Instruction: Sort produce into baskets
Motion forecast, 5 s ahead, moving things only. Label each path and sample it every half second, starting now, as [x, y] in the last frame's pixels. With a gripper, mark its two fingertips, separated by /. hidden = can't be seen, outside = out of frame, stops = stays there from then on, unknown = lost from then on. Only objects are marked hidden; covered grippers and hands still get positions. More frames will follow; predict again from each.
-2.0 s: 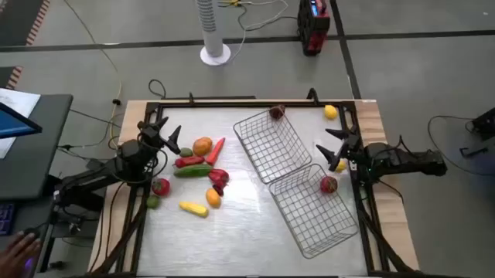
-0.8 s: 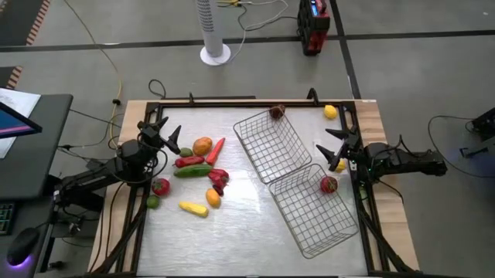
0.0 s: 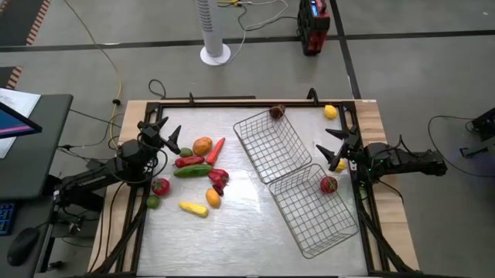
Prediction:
robot's left gripper: [169, 118]/[181, 126] [169, 118]/[181, 126] [169, 118]/[180, 124] [167, 118]/[176, 121] [169, 120]/[178, 123] [178, 124]/[186, 132] [192, 132]/[199, 143] [202, 134]/[209, 145] [198, 138]/[204, 148] [199, 142]/[205, 152] [200, 137]/[206, 146]
robot's right gripper: [316, 145]/[326, 129] [316, 145]/[326, 129] [316, 145]/[326, 129] [316, 145]/[326, 129] [317, 142]/[325, 131] [315, 143]/[321, 132] [305, 141]/[312, 129] [301, 145]/[307, 131] [294, 157]/[299, 142] [292, 162]/[296, 145] [292, 163]/[297, 146]

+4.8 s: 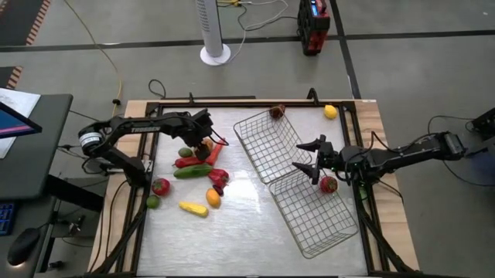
orange-brown potato: [204, 146] [216, 132] [237, 123] [245, 121] [255, 140] [263, 144] stops
carrot: [216, 151] [216, 151] [216, 151] [216, 151] [216, 151] [216, 151] [216, 151] [216, 151] [214, 151] [213, 149] [214, 133]
robot's left gripper: [199, 143]/[204, 151] [212, 129]/[217, 138] [234, 118]/[239, 129] [243, 110]/[248, 121] [245, 116]/[251, 132] [239, 128]/[242, 146] [215, 136]/[222, 147] [209, 145]/[217, 155] [207, 146]/[214, 157] [209, 148]/[212, 153] [208, 138]/[211, 142]

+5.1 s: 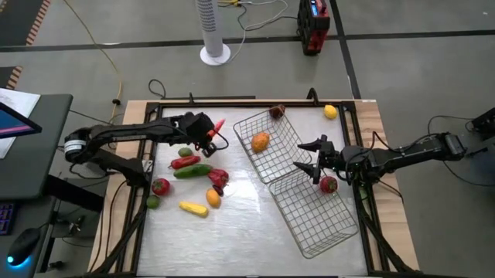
carrot: [214, 130] [236, 125] [254, 124] [256, 136] stops
green cucumber: [193, 171] [193, 171] [193, 171] [193, 171] [193, 171] [193, 171] [193, 171] [190, 171] [202, 134] [235, 121] [247, 126]
robot's left gripper: [208, 132]/[211, 136] [240, 115]/[242, 120] [249, 122]/[253, 130] [222, 134]/[226, 148] [199, 153]/[204, 165] [196, 161]/[201, 173] [197, 163]/[199, 175] [194, 165]/[195, 172] [203, 130]/[207, 137] [237, 112]/[242, 120] [251, 115]/[255, 123]

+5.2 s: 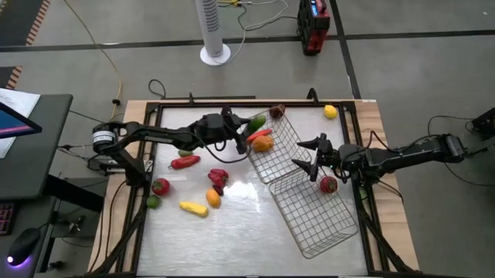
orange-brown potato: [263, 144] [272, 145] [276, 151] stops
green cucumber: [252, 127] [264, 137] [267, 141] stops
red bell pepper: [219, 178] [219, 178] [219, 178] [219, 178] [219, 178] [219, 177] [219, 175] [219, 163] [227, 140] [241, 148] [255, 157]
robot's left gripper: [253, 122]/[256, 129] [250, 119]/[255, 132] [225, 147]/[228, 159] [225, 159]/[226, 175] [220, 161]/[220, 180] [221, 165]/[219, 184] [223, 170]/[219, 187] [222, 157]/[220, 170] [229, 126]/[231, 139] [248, 123]/[252, 138] [250, 118]/[256, 137]

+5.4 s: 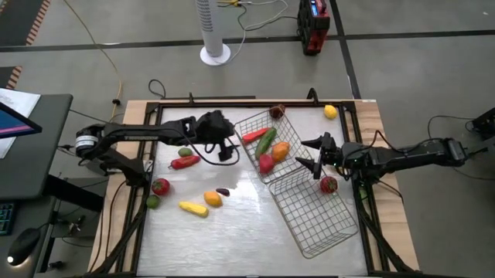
long red chili pepper: [185, 161] [185, 161] [183, 162] [190, 156] [202, 145] hidden [250, 128] [254, 136] [257, 141] stops
robot's left gripper: [234, 127]/[239, 144] [197, 145]/[203, 160] [190, 153]/[192, 164] [198, 151]/[198, 155] [213, 136]/[214, 140] [236, 111]/[237, 115] [261, 124]/[262, 129] [257, 128]/[258, 139] [238, 149]/[238, 161] [232, 182]/[230, 193] [228, 188]/[225, 198]

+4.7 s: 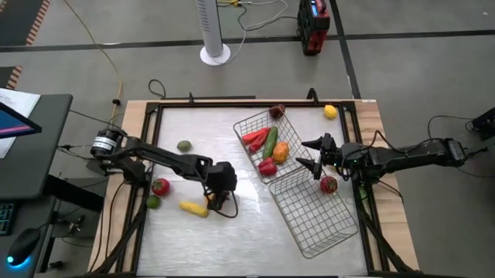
small purple eggplant: [223, 192] hidden hidden [251, 144] [254, 153] [256, 159] stops
orange mango: [213, 198] [203, 198] stops
small olive-green oval fruit: [184, 146] [184, 146] [184, 146] hidden [184, 146] [184, 146] [184, 146] [184, 146] [188, 149] [209, 162] [230, 175]
robot's left gripper: [231, 188]/[229, 199] [227, 187]/[225, 195] [225, 184]/[224, 186] [249, 169]/[248, 172] [254, 131]/[256, 139] [224, 129]/[228, 141] [194, 132]/[200, 143] [183, 138]/[188, 149] [180, 143]/[184, 153] [189, 145]/[191, 151] [231, 174]/[229, 181]

